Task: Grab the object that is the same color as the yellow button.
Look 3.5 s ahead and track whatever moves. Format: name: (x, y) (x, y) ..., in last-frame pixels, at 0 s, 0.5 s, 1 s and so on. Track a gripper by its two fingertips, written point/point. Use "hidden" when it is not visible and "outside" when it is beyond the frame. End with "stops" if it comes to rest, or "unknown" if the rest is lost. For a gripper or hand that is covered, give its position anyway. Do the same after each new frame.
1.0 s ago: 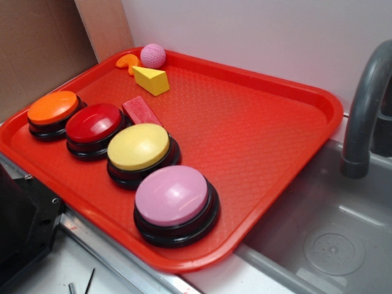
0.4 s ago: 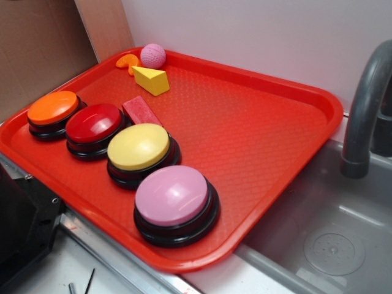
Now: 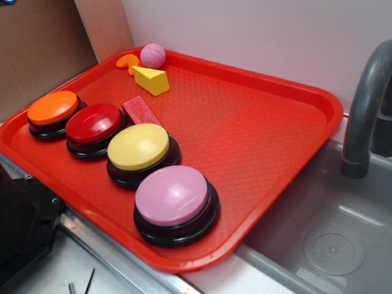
yellow triangular block: (151, 80) (151, 80) (151, 80) (151, 80) (151, 80) (148, 66) (144, 51) (140, 37)
robot's right gripper: (23, 6)/outside (77, 42)/(124, 20) (113, 65)/(145, 41) (133, 82)/(162, 60) (139, 94)/(165, 71) (142, 101)/(161, 84) (140, 93)/(160, 79) (139, 51)/(164, 40)

